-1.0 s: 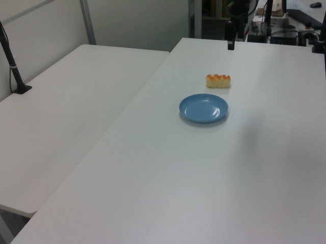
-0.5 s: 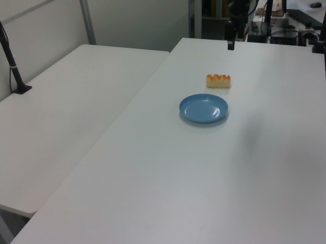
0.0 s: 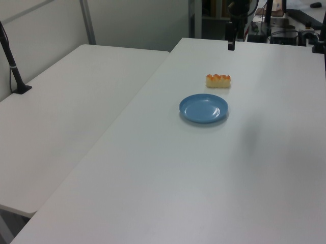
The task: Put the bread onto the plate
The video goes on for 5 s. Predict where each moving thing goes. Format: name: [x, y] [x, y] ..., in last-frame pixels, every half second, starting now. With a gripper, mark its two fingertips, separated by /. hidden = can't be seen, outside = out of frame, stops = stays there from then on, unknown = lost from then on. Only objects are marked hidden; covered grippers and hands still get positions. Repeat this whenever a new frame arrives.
bread with orange top: [218, 81] [218, 81] [218, 81] [218, 81] [218, 81] [212, 77] [203, 90] [200, 105] [199, 109] stops
gripper: [240, 39]/[232, 50] [232, 45]/[227, 56] [223, 63]/[218, 74] [221, 73]/[216, 84] [219, 80]/[216, 87] [215, 73]/[213, 77] [203, 91]/[200, 96] [202, 98]/[198, 107] [205, 79]/[198, 91] [233, 44]/[225, 56] [241, 37]/[233, 48]

